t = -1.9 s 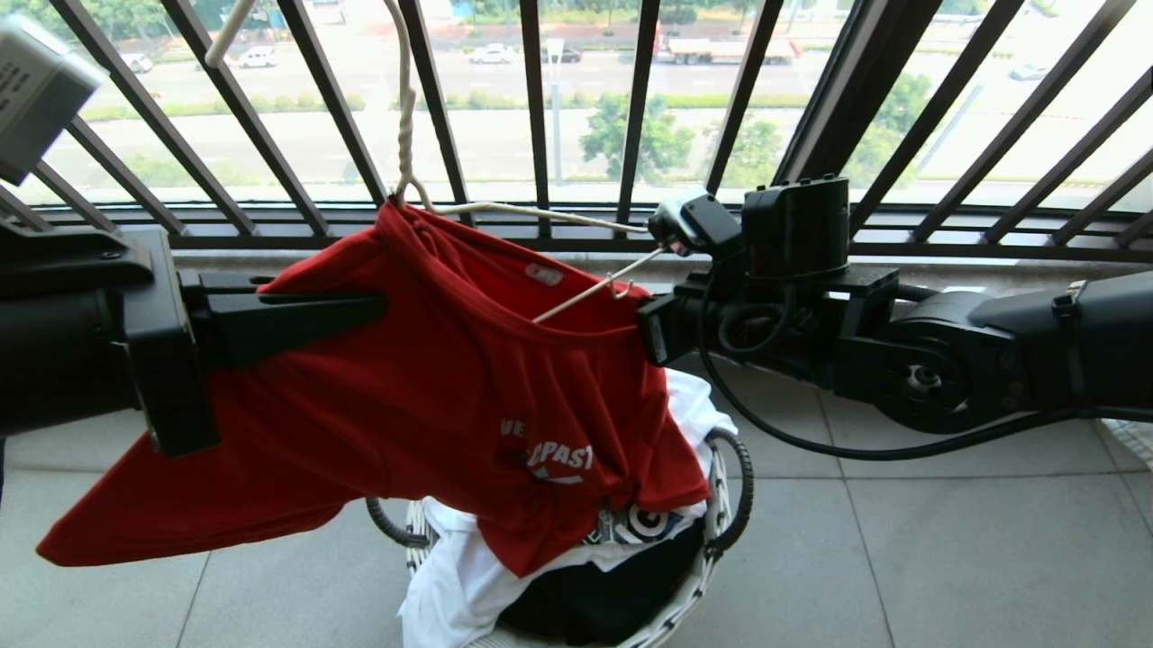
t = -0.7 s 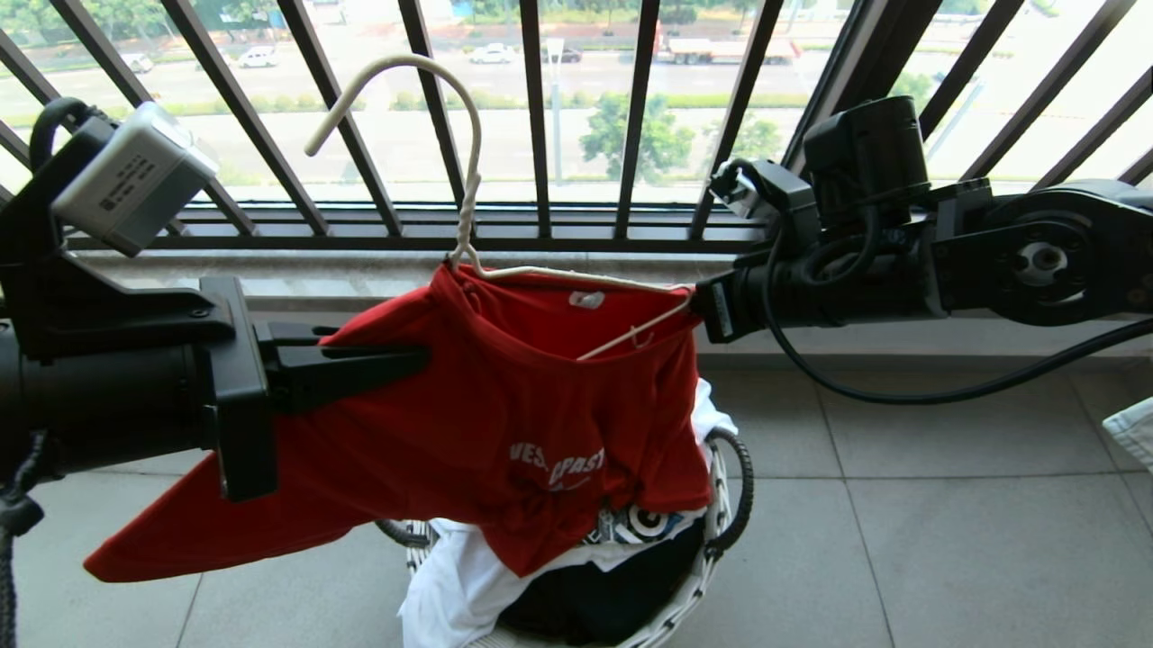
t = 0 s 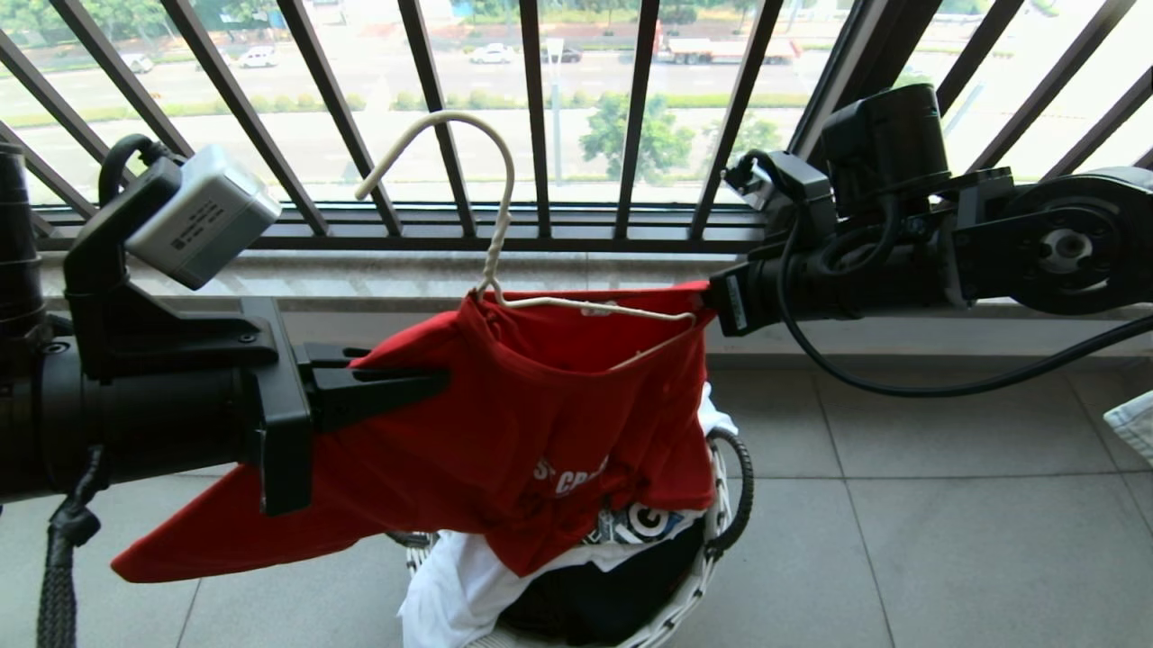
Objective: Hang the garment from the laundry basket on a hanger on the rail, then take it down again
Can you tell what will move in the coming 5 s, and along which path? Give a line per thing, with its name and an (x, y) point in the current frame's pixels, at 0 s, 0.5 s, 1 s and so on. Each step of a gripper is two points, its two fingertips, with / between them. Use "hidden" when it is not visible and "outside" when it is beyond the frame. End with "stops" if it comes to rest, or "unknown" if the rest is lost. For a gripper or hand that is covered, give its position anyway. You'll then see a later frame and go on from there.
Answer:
red T-shirt: (467, 439) (489, 430) (513, 419) (529, 401) (508, 371) (477, 348) (468, 348) (493, 369) (519, 373) (542, 367) (558, 364)
white wire hanger: (483, 342) (498, 339) (513, 333) (519, 316) (491, 278) (457, 246) (450, 241) (484, 272) (518, 290) (543, 296) (559, 297)
robot's left gripper: (440, 367)/(446, 375) (447, 373)/(452, 381) (476, 345)/(482, 353) (487, 350)/(493, 357) (445, 299)/(452, 305) (415, 263)/(424, 270) (404, 259)/(412, 267) (443, 297)/(451, 304) (473, 300)/(481, 307) (509, 295)/(517, 301) (527, 312)/(535, 318)
robot's right gripper: (695, 299)/(696, 299) (707, 287)/(708, 287) (684, 267)/(685, 266) (659, 222)/(661, 222) (690, 149)/(692, 149) (709, 135)/(711, 136) (704, 143)/(706, 143) (676, 160)/(678, 160) (658, 152)/(660, 152) (632, 175)/(635, 175) (627, 161)/(630, 161)

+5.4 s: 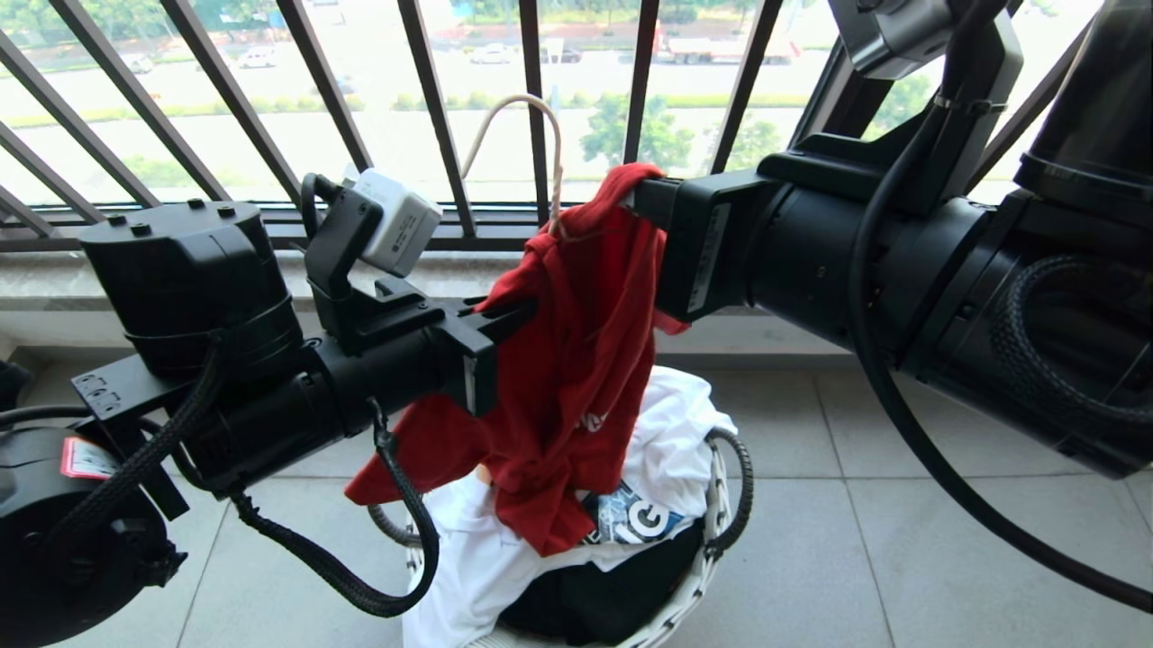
red T-shirt: (555, 371) (562, 374) (567, 373) (574, 370) (576, 369) (578, 368) (574, 355) (576, 349) (573, 328) (570, 304) (565, 307)
white wire hanger: (559, 290) (569, 294) (579, 294) (589, 295) (589, 283) (589, 271) (582, 245) (582, 234) (571, 214) (558, 192) (552, 193)
robot's left gripper: (531, 297)/(539, 302) (557, 313)/(565, 318) (555, 305)/(564, 310) (571, 322)/(579, 328) (572, 283)/(581, 288) (576, 288)/(585, 293) (567, 258)/(577, 262) (567, 255)/(577, 259) (563, 245)/(573, 249) (534, 207)/(544, 211) (527, 197)/(537, 200)
robot's right gripper: (620, 183)/(622, 183) (611, 185)/(614, 184) (632, 166)/(634, 166) (628, 170)/(630, 170) (622, 177)/(624, 177) (618, 183)/(620, 183) (616, 192)/(618, 191) (593, 225)/(596, 224) (552, 241)/(630, 220) (587, 290)/(695, 243) (663, 235)/(722, 213)

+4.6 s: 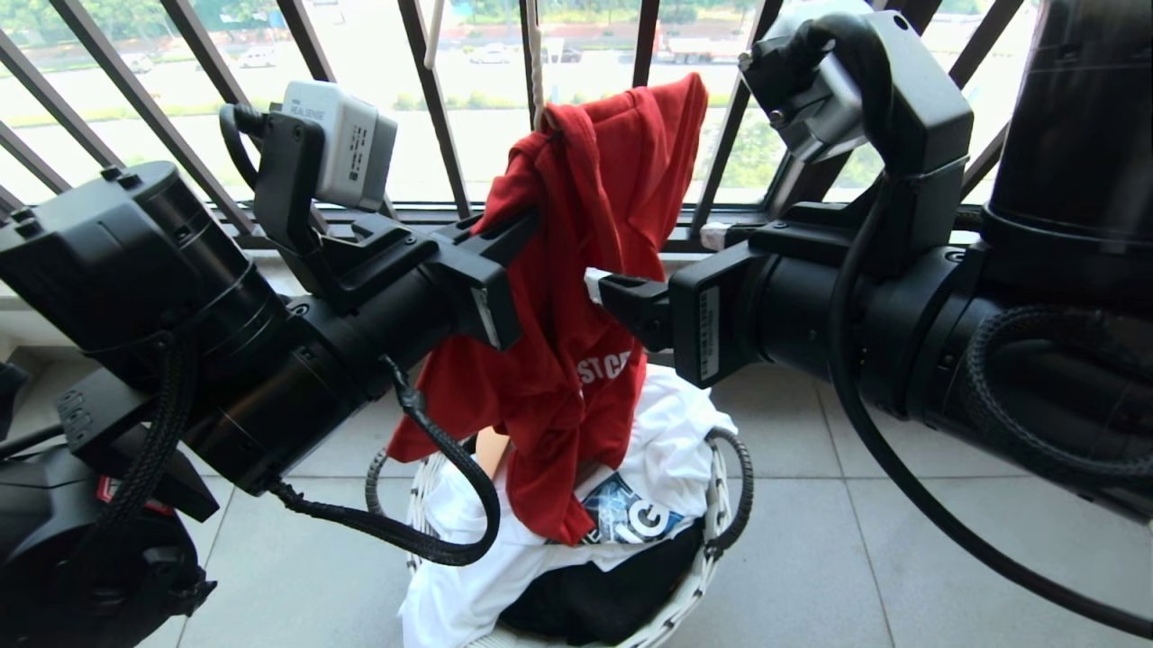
red T-shirt: (568, 301) (564, 309) (554, 337) (544, 366) (544, 398) (537, 417) (541, 431) (545, 446) (546, 463) (548, 478) (545, 487)
white wire hanger: (555, 187) (551, 194) (547, 235) (542, 279) (542, 335) (545, 356) (553, 369) (565, 388) (578, 415) (591, 438) (600, 444)
robot's left gripper: (531, 203)/(541, 207) (527, 204)/(537, 207) (530, 247)/(538, 250) (522, 303)/(526, 307) (519, 366)/(521, 371) (519, 394)/(520, 399) (525, 398)/(526, 404) (543, 427)/(544, 434) (556, 453)/(557, 462) (576, 483)/(577, 494) (577, 479)/(578, 490)
robot's right gripper: (591, 282)/(704, 235) (687, 221)/(722, 209) (736, 241)/(738, 240) (738, 279)/(740, 277) (689, 371)/(726, 327) (693, 422)/(727, 331) (708, 434)/(743, 322) (662, 431)/(696, 313) (665, 494)/(680, 355) (658, 505)/(672, 362) (658, 495)/(665, 400)

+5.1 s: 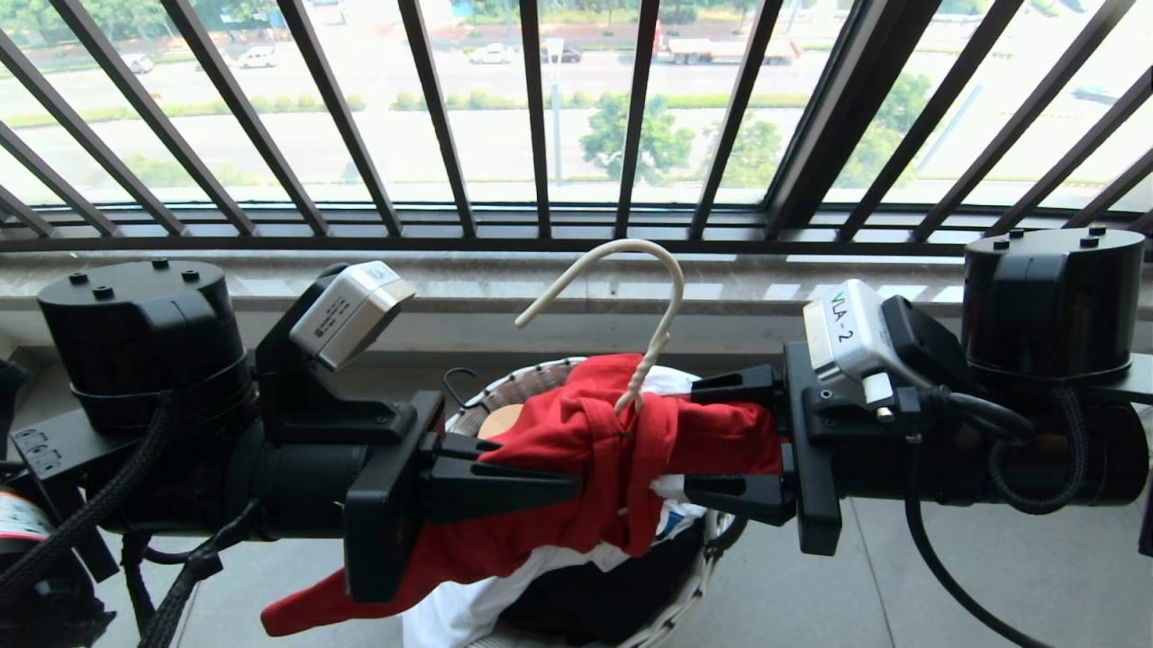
red T-shirt: (544, 488) (564, 510) (570, 509) (575, 506) (595, 479) (619, 446) (634, 422) (640, 400) (647, 372) (710, 341) (803, 318)
white wire hanger: (602, 445) (617, 453) (623, 447) (628, 441) (640, 414) (653, 383) (662, 358) (664, 331) (682, 293) (746, 250) (862, 218)
robot's left gripper: (577, 478)/(578, 489) (575, 457)/(577, 466) (574, 458)/(577, 480) (562, 429)/(578, 517) (535, 352)/(578, 437) (510, 295)/(570, 368) (495, 268)/(553, 328) (505, 264)/(509, 266) (449, 275)/(451, 277) (405, 258)/(408, 260) (381, 242)/(384, 244)
robot's right gripper: (657, 493)/(663, 408) (655, 468)/(655, 457) (654, 463)/(655, 452) (660, 450)/(660, 439) (679, 408)/(680, 397) (683, 399)/(684, 389) (692, 374)/(694, 365) (692, 344)/(694, 336) (706, 310)/(709, 303) (769, 257)/(774, 251) (905, 225)/(912, 221)

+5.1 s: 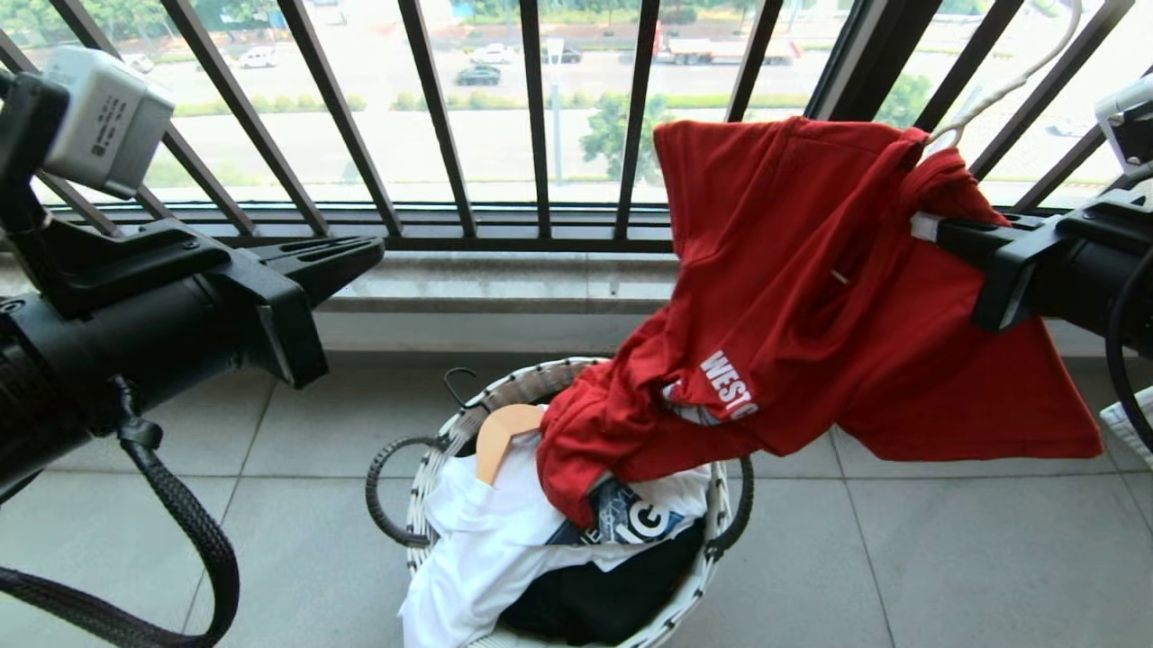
red T-shirt: (829, 313) (832, 333) (836, 328) (843, 316) (879, 300) (950, 272) (973, 306) (969, 365) (979, 401) (980, 416) (977, 420)
white wire hanger: (897, 211) (896, 222) (901, 216) (914, 203) (948, 190) (1059, 155) (1095, 162) hidden hidden hidden hidden
robot's left gripper: (374, 239)/(378, 240) (372, 233)/(376, 234) (367, 227)/(371, 228) (364, 222)/(368, 224) (348, 210)/(352, 211) (298, 196)/(303, 198) (181, 147)/(186, 150) (161, 142)/(166, 144) (163, 154)/(168, 157) (172, 174)/(177, 177) (204, 198)/(209, 200)
robot's right gripper: (927, 223)/(935, 220) (923, 238)/(930, 235) (931, 233)/(939, 230) (940, 223)/(948, 220) (974, 208)/(983, 204) (1112, 183)/(1121, 179) outside outside stops

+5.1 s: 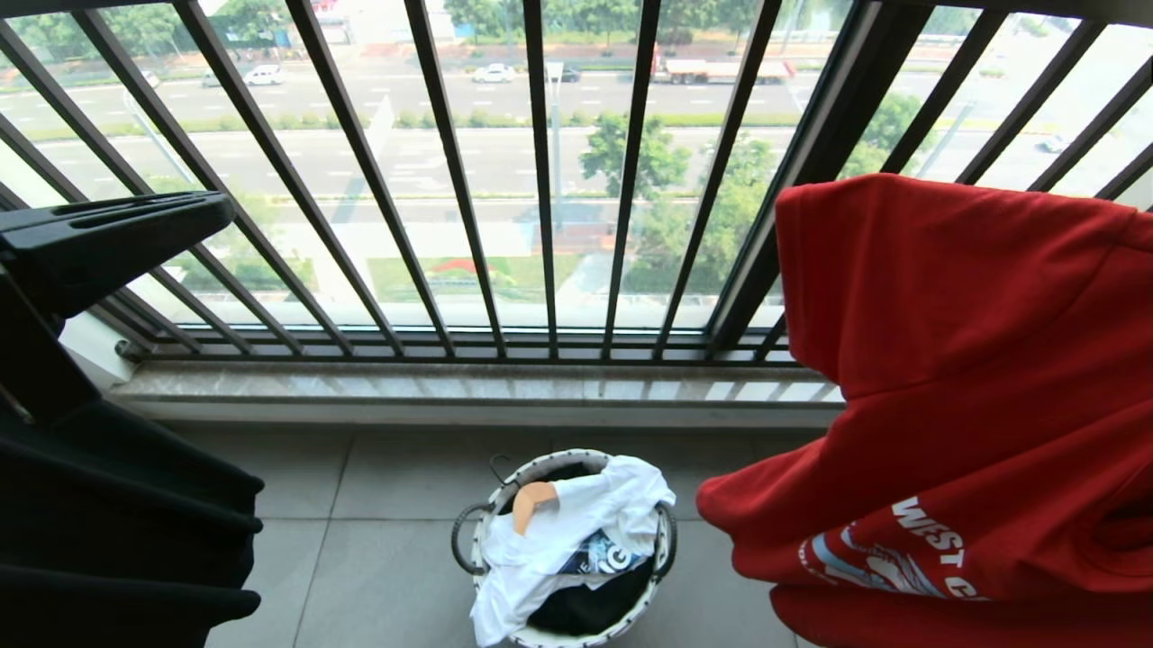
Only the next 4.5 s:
robot's left gripper: (206, 193)/(211, 195) (206, 191)/(211, 193) (204, 198)/(208, 200) (195, 200)/(200, 202) (195, 201)/(200, 203) (185, 192)/(189, 194) (168, 179)/(172, 182) (165, 176)/(170, 179) (159, 169)/(164, 171) (152, 165)/(157, 167)

